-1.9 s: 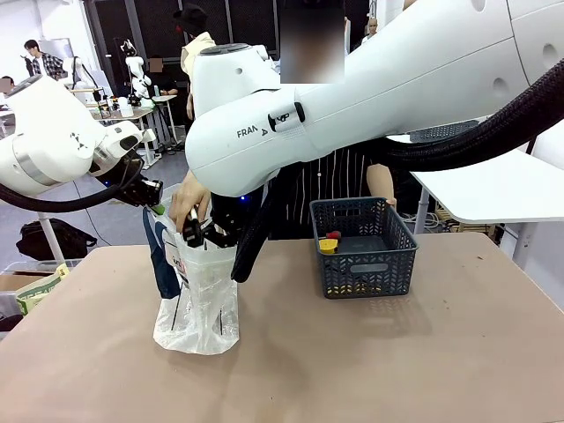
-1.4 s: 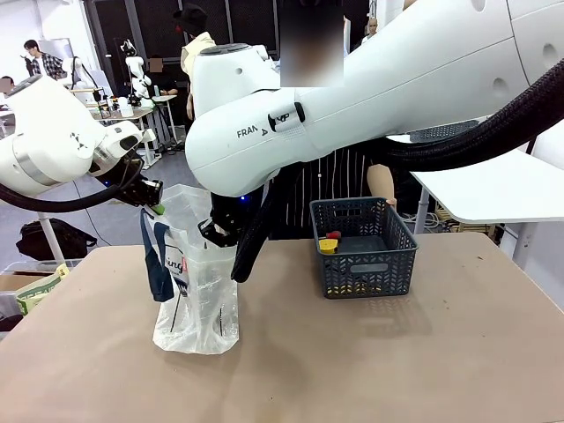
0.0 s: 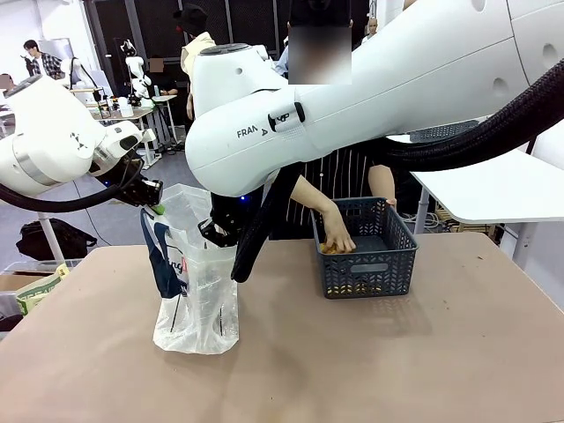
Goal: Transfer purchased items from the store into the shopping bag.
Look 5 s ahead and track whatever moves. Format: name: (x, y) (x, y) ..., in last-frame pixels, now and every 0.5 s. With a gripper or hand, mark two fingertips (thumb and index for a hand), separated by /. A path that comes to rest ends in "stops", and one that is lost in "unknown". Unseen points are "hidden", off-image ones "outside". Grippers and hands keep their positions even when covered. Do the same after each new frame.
small yellow and red item: (330, 246) (336, 211) hidden hidden hidden hidden hidden hidden hidden hidden hidden
yellow packet: (353, 286) (353, 286) (353, 286) (353, 286) (354, 284) (358, 272) (361, 260) (348, 244) (267, 211) (202, 185) hidden
hand on the left: (338, 248)/(354, 249) (345, 216)/(355, 217) outside outside (220, 204)/(211, 203) (271, 219)/(265, 221) (323, 234)/(319, 239) (348, 240)/(345, 246) (268, 208)/(262, 213) (202, 183)/(193, 186) (195, 184)/(185, 189)

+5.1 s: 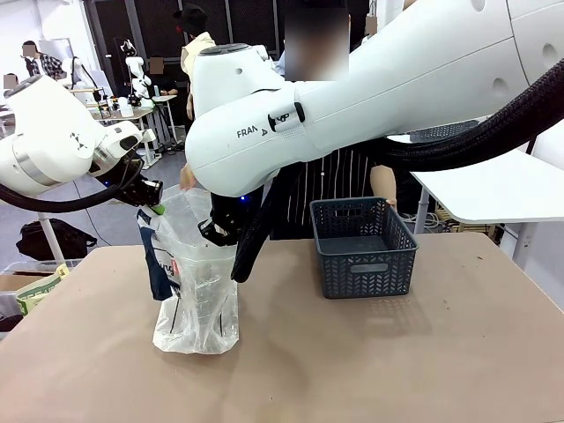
dark gray plastic basket: (363, 248) (363, 248) (358, 237) (353, 221) (347, 203) (384, 181) (425, 166) hidden hidden hidden hidden
yellow packet: hidden (203, 308) (200, 310) (198, 311) (198, 312) (194, 312) (190, 313) stops
hand on the left: (194, 184)/(183, 189) (298, 205)/(295, 238) (307, 194)/(310, 223) (308, 191)/(311, 212) (306, 190)/(308, 204) (340, 164)/(347, 171) (392, 160)/(400, 166) outside outside outside outside
hand on the right: (387, 202)/(394, 211) (387, 202)/(394, 211) (384, 191)/(391, 208) outside outside outside outside outside outside outside outside
robot's left gripper: (162, 213)/(161, 213) (164, 214)/(163, 214) (171, 215)/(171, 215) (178, 216)/(178, 216) (184, 217)/(184, 217) (193, 208)/(192, 208) (200, 207)/(199, 207) (201, 207)/(201, 207) (204, 206)/(204, 206) (206, 201)/(201, 207) (207, 190)/(203, 203)
robot's right gripper: (238, 258)/(238, 258) (234, 256)/(233, 256) (218, 249)/(218, 250) (215, 250)/(215, 250) (209, 250)/(209, 250) (184, 257)/(184, 258) (168, 259)/(167, 260) (161, 263)/(161, 264) stops

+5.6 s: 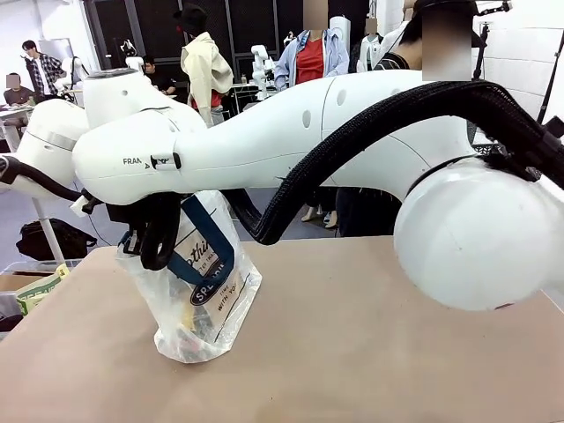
hand on the right: outside outside outside outside outside outside outside outside (437, 138)/(432, 157) outside (434, 165)/(430, 174)
robot's left gripper: (206, 189)/(205, 203) (215, 198)/(206, 205) (218, 208)/(203, 210) (217, 211)/(209, 213) (213, 212)/(213, 213) stops
robot's right gripper: (156, 267)/(155, 267) (154, 267)/(154, 267) (154, 266)/(154, 267) (155, 266)/(155, 266) (155, 266)/(155, 266) (160, 258)/(154, 266) (177, 234)/(157, 256) (218, 205)/(188, 227) (302, 184)/(266, 196) (425, 191)/(381, 197) (519, 218)/(465, 216)

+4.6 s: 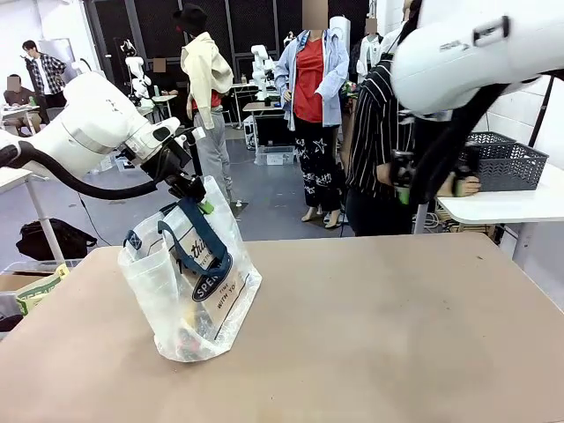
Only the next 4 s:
translucent shopping bag with blue handles: (190, 276) (190, 276) (144, 267) (98, 259) (65, 265) (54, 275) stops
small black and white item: (204, 326) (204, 326) (160, 318) (116, 309) (83, 318) (67, 328) stops
small yellow and red item: (188, 343) (188, 343) (143, 334) (97, 325) (63, 337) (47, 350) stops
yellow packet: (189, 315) (189, 315) (144, 306) (99, 296) (63, 306) (45, 317) stops
robot's left gripper: (212, 212)/(211, 212) (212, 212)/(211, 212) (201, 202)/(201, 202) (145, 184)/(145, 184) (80, 194)/(80, 194) (73, 205)/(64, 205) (68, 157)/(39, 155) (143, 141)/(107, 129) (218, 187)/(193, 181)
robot's right gripper: (448, 195)/(402, 200) (522, 223)/(468, 219) (515, 217)/(462, 215) stops

